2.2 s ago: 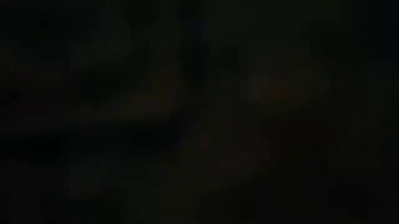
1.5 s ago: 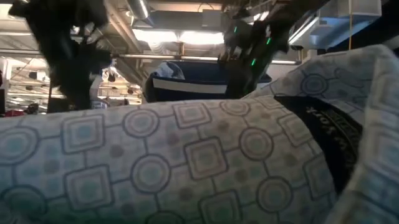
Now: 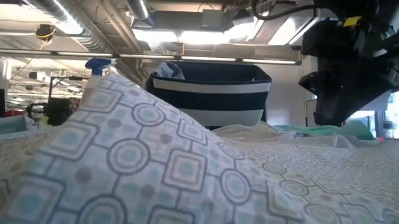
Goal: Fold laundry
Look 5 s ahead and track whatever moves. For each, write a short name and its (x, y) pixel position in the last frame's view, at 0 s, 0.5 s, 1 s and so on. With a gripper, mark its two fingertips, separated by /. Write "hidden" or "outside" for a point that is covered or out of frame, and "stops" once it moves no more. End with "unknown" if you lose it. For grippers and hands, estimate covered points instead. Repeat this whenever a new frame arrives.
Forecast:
patterned shirt: (187, 163) (185, 162) (183, 160) (181, 159) (181, 160) (181, 160) (184, 163) (184, 154) stops
robot's left gripper: outside outside outside outside outside outside (51, 166)/(58, 164) (110, 125)/(113, 125) (12, 63)/outside outside outside
robot's right gripper: (334, 125)/(318, 125) (334, 125)/(318, 125) (336, 126)/(319, 125) (331, 125)/(315, 124) (331, 125)/(315, 124) (317, 111)/(302, 113) (280, 156)/(271, 151) (241, 104)/(242, 103) (319, 45)/(301, 65) outside outside/(365, 124)

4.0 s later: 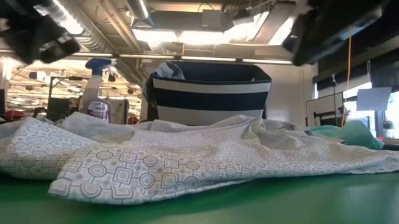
patterned shirt: (182, 154) (182, 154) (183, 155) (183, 156) (185, 159) (189, 161) (199, 155) (201, 146) (198, 142) (185, 132) (172, 122)
robot's left gripper: (12, 63)/outside outside outside outside outside outside (23, 21)/outside outside outside outside (116, 56)/(116, 56)
robot's right gripper: (319, 45)/(301, 65) outside outside/(365, 124) (384, 130)/(352, 128) (380, 130)/(349, 127) outside/(367, 143) (310, 141)/(309, 141) (256, 78)/(255, 79) (257, 80)/(257, 80) (252, 72)/(252, 72) (225, 87)/(225, 87)

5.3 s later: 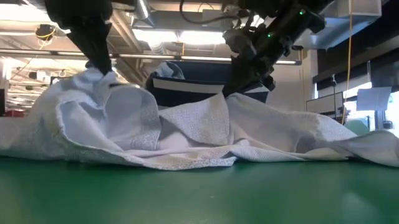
patterned shirt: (178, 131) (169, 137) (170, 139) (183, 145) (196, 153) (194, 161) (196, 150) (196, 151) (196, 151) stops
robot's left gripper: (107, 77)/(108, 77) (121, 3)/outside (106, 59)/(108, 17) (132, 152)/(143, 147) (110, 154)/(116, 151) (63, 107)/(53, 71) outside (38, 114)/(43, 106) (49, 112)/(54, 104) (115, 31)/outside (169, 67)/(169, 22)
robot's right gripper: (221, 95)/(223, 97) (285, 47)/(281, 65) (284, 139)/(289, 142) (291, 174)/(298, 177) outside (320, 134)/(322, 141) (329, 127)/(330, 136) outside/(385, 140) (337, 116)/(337, 115) outside outside

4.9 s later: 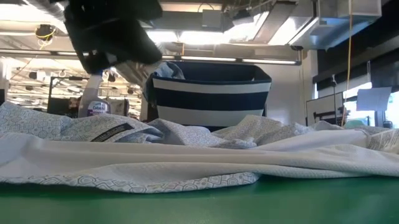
patterned shirt: (193, 152) (193, 152) (196, 140) (199, 124) (203, 109) (197, 103) (193, 105) (193, 106) (195, 107) (200, 108) (203, 108)
robot's left gripper: (161, 61)/(160, 19) (221, 165)/(233, 156) (209, 189)/(214, 191) (195, 165)/(195, 165) (239, 7)/(239, 7) outside outside outside outside stops
robot's right gripper: outside outside outside outside outside (350, 120)/(335, 110) outside/(397, 106) (336, 109)/(322, 104) (373, 124)/(353, 124) outside outside

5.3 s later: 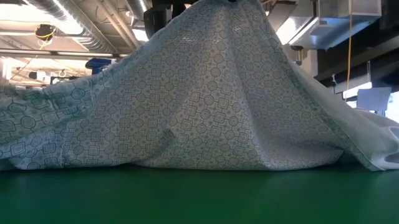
patterned shirt: (203, 108) (193, 105) (193, 105) (205, 99) (217, 93) (211, 124) (196, 169) stops
robot's left gripper: outside (242, 1)/(242, 1) (242, 1)/(242, 1) (242, 1)/(242, 1) outside outside outside outside outside (3, 163)/outside (39, 112)/outside
robot's right gripper: outside (396, 173)/(371, 166) (353, 153)/(339, 147) (360, 187)/(349, 180) outside outside outside outside outside outside outside

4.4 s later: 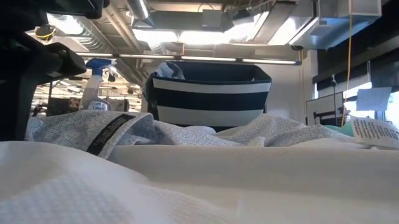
patterned shirt: (196, 169) (198, 170) (199, 171) (185, 156) (185, 147) (195, 156) (198, 160) (203, 159) (203, 154) (197, 162) (196, 163)
robot's left gripper: (2, 163)/outside (5, 135)/outside outside outside outside outside outside (59, 149)/(53, 148) (74, 149)/(70, 148) (78, 147)/(75, 147) (82, 144)/(79, 143)
robot's right gripper: outside outside outside outside outside outside (383, 136)/(367, 152) (251, 49)/(255, 82) outside/(253, 40) (284, 104)/(285, 130) (260, 135)/(262, 152)

